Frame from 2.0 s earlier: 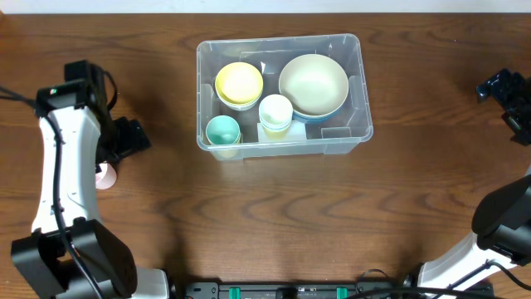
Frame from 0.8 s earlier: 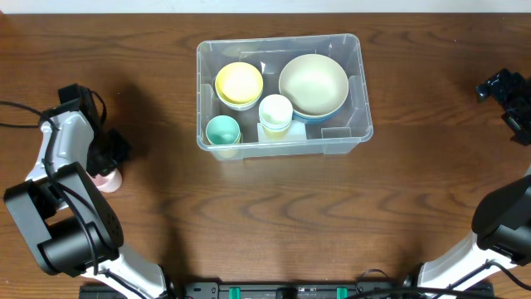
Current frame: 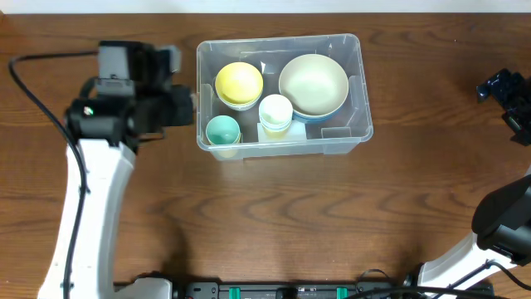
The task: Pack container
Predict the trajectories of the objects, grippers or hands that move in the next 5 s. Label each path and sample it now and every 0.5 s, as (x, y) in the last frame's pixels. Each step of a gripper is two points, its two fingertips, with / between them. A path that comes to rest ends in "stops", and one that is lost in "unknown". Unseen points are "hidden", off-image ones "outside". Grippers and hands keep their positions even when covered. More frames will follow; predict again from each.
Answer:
robot's left gripper: (193, 100)/(194, 100) (237, 111)/(238, 111) (230, 122)/(231, 122) (218, 123)/(241, 130) (207, 125)/(237, 134) (148, 162)/(202, 176) (95, 250)/(155, 269) (76, 218)/(142, 221) (139, 158)/(187, 160) (154, 170)/(196, 172) (154, 172)/(197, 174)

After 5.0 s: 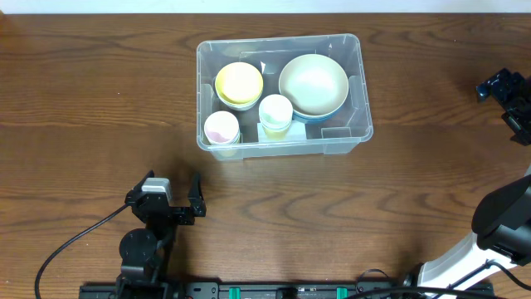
robot's right gripper: (483, 102)/(514, 137) (483, 102)/(514, 137) (400, 89)/(439, 112) (299, 78)/(345, 78) (356, 61)/(408, 53) (396, 133)/(446, 130) (389, 157)/(436, 154) (384, 167)/(429, 164) stops

